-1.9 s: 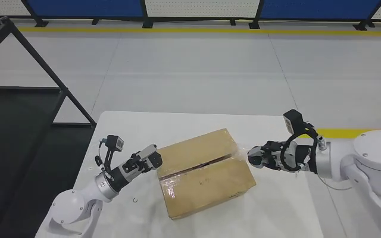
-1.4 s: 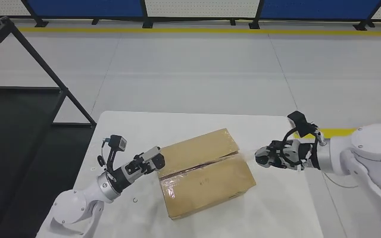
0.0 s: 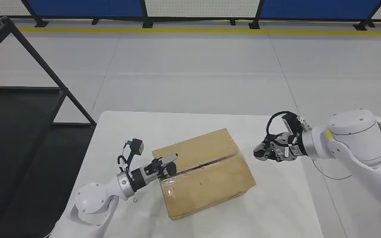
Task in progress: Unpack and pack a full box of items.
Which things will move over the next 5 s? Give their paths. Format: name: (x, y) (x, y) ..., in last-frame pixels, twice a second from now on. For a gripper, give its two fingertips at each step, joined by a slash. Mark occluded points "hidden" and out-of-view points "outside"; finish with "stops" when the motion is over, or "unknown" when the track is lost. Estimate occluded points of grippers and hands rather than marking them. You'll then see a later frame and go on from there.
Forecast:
robot's left gripper: (174, 165)/(176, 154) (173, 165)/(174, 154) (173, 164)/(174, 154) (183, 164)/(186, 154) (190, 164)/(197, 153) (190, 164)/(197, 153) (190, 164)/(196, 153) (189, 165)/(196, 154) (190, 166)/(196, 156) (190, 167)/(197, 157) (187, 162)/(191, 154)
robot's right gripper: (253, 149)/(253, 149) (256, 148)/(256, 149) (253, 149)/(254, 149) (258, 153)/(258, 154) (260, 154)/(260, 154) (256, 149)/(256, 149) (252, 147)/(253, 148) (248, 139)/(255, 151) (247, 129)/(259, 152) (248, 119)/(264, 153) (247, 104)/(257, 141)

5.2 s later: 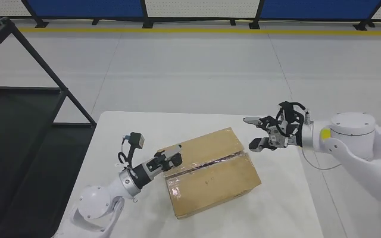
robot's left gripper: (178, 155)/(179, 146) (160, 153)/(156, 141) (159, 154)/(154, 142) (158, 154)/(153, 142) (158, 153)/(154, 141) (154, 150)/(149, 138) (153, 149)/(146, 136) (148, 149)/(140, 135) (147, 151)/(139, 137) (145, 151)/(135, 137) (143, 150)/(133, 136)
robot's right gripper: (245, 115)/(252, 145) (233, 152)/(233, 152) (241, 142)/(241, 142) (247, 140)/(247, 140) (244, 141)/(244, 141) (236, 143)/(236, 144) (229, 149)/(229, 149) (218, 152)/(218, 152) (214, 158)/(214, 158) (204, 163)/(205, 163) (194, 168)/(194, 168)

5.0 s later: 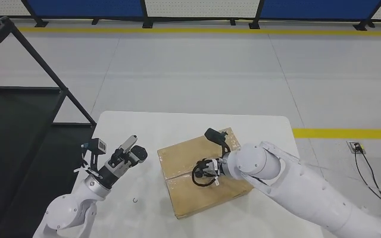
cardboard box: (208, 173) (208, 173) (208, 173) (208, 173) (208, 173) (208, 173) (208, 173) (208, 173) (206, 174) (203, 175) (199, 176)
clear packing tape: (209, 165) (209, 165) (209, 165) (209, 165) (209, 165) (209, 165) (209, 165) (208, 165) (205, 167) (201, 168) (197, 169)
robot's left gripper: (143, 150)/(133, 136) (142, 151)/(131, 137) (140, 152)/(128, 138) (143, 151)/(132, 137) (146, 149)/(137, 135) (145, 148)/(136, 134) (147, 148)/(138, 134) (149, 149)/(141, 136) (149, 150)/(141, 136) (147, 150)/(142, 136) (140, 144)/(130, 130)
robot's right gripper: (194, 168)/(194, 168) (183, 170)/(183, 170) (174, 173)/(174, 173) (182, 167)/(182, 167) (199, 161)/(199, 161) (218, 153)/(218, 153) (233, 149)/(233, 150) (246, 146)/(246, 146) (246, 145)/(246, 145) (236, 154)/(236, 154) (246, 131)/(251, 144)

